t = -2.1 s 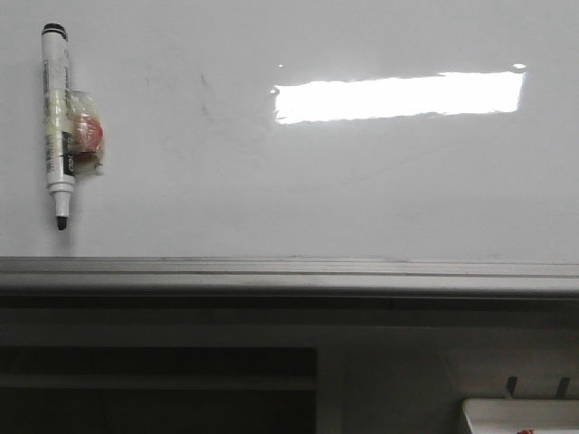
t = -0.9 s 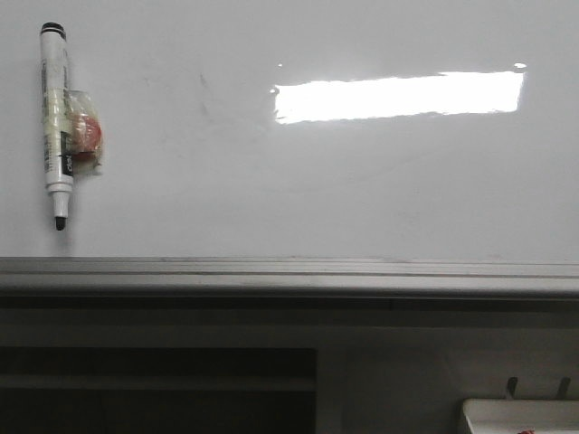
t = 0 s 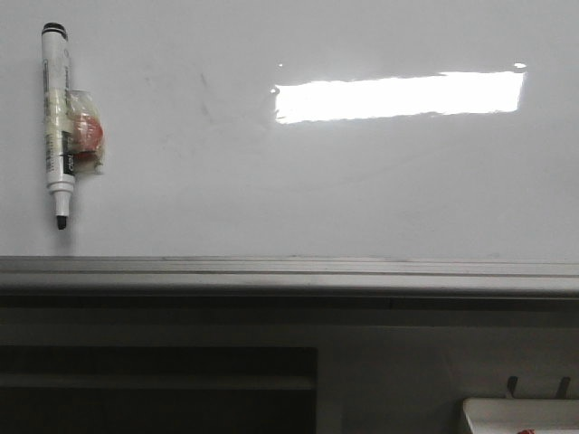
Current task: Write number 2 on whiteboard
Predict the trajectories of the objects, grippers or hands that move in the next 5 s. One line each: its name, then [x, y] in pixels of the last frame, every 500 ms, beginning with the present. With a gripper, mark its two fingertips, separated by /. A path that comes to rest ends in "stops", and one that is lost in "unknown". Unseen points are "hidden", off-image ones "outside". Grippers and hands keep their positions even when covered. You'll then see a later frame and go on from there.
white marker with taped red magnet: [62, 127] [62, 127] [62, 127] [62, 127] [67, 125] [88, 120] [136, 130] [196, 175] [210, 213] [209, 187] [206, 117]
left gripper: outside outside outside [53, 100]/[10, 92] [84, 159]/[36, 153] [100, 170]/[59, 159] [130, 198]/[98, 175] [166, 249]/[146, 208] [178, 275]/[164, 228] [182, 273]/[168, 225] outside
right gripper: outside outside outside outside outside outside outside outside [246, 184]/[264, 171] [225, 165]/[245, 158] [222, 92]/[244, 89]

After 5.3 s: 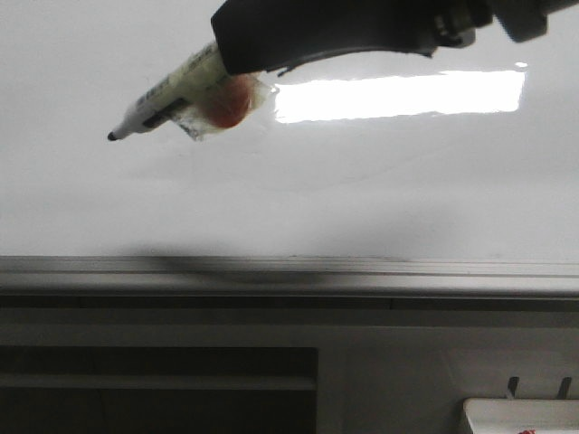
white marker with taped red magnet: [204, 76] [281, 8] [303, 13] [333, 73] [265, 161] [407, 145] [285, 99] [195, 83] [195, 88] [138, 45] [60, 122]
left gripper: outside outside outside outside outside outside [90, 127]/[66, 52] [198, 203]/[150, 118] [192, 186]/[141, 131] [154, 136]/[100, 110] [83, 183]/[47, 125]
right gripper: [221, 49]/[242, 47] outside outside [343, 44]/[364, 45] [268, 137]/[291, 131] [424, 122]/[443, 118] [308, 61]/[329, 56] [215, 38]/[241, 34] [213, 38]/[239, 34] outside outside

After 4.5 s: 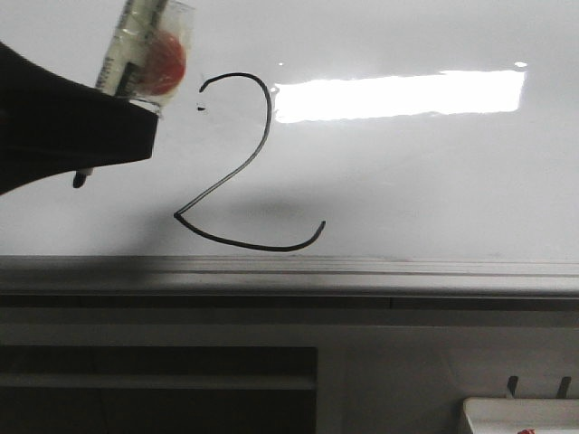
white marker with taped red magnet: [138, 45] [60, 122] [60, 122] [57, 122] [55, 121] [52, 133] stops
left gripper: [154, 136]/[100, 110] [83, 183]/[47, 125] [83, 180]/[49, 122] [92, 165]/[40, 104] [100, 150]/[31, 86] [65, 128]/[2, 63] outside outside outside outside outside

